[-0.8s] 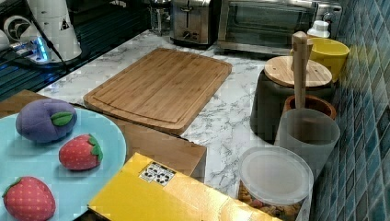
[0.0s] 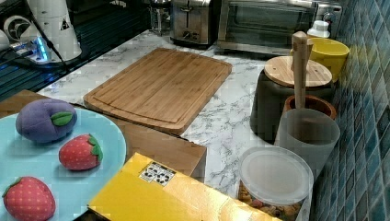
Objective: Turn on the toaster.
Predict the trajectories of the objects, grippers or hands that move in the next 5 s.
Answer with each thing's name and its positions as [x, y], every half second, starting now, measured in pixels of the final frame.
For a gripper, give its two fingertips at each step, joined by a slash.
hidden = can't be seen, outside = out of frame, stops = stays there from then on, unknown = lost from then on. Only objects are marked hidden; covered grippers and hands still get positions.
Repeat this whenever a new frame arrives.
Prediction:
toaster lever: [186, 9] [186, 9] [186, 9] [186, 9] [186, 9] [186, 10] [186, 11] [185, 14] [185, 16] [185, 18] [185, 23]
robot gripper: outside [200, 4]/[205, 4] [190, 5]/[194, 5] [184, 4]/[189, 4] [185, 4]/[190, 4] [183, 7]/[188, 7] [182, 10]/[186, 10] [182, 12]/[186, 12] [183, 14]/[187, 14] [183, 17]/[187, 17] [183, 22]/[188, 22]

